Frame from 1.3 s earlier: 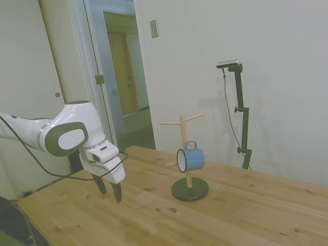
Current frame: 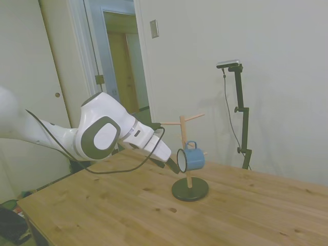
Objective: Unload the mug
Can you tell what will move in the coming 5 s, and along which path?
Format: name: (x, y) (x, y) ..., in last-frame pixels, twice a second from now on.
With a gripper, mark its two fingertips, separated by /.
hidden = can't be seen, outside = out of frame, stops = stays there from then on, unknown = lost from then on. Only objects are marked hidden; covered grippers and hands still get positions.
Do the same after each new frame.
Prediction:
blue enamel mug: (191, 158) (191, 158) (191, 158) (191, 158) (191, 158) (193, 159) (193, 158) (190, 157) (185, 156) (180, 153) (181, 154)
gripper: (177, 171)/(164, 166) (190, 164)/(176, 159) (199, 165)/(186, 160) (206, 167)/(192, 162) (209, 169)/(196, 164) (205, 168)/(199, 165) (201, 165)/(200, 165) (197, 163)/(197, 163) (193, 158)/(193, 158) (186, 154)/(186, 154) (188, 156)/(188, 156)

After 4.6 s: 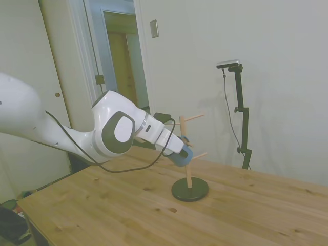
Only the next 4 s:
blue enamel mug: (179, 153) (181, 154) (179, 161) (169, 189) (165, 210) (166, 224) (167, 238) stops
gripper: (186, 154)/(186, 154) (189, 157)/(189, 157) (188, 166)/(187, 166) (180, 199)/(180, 199) (166, 225)/(166, 225) (170, 240)/(170, 240) outside outside/(174, 245) (166, 230)/(157, 218)

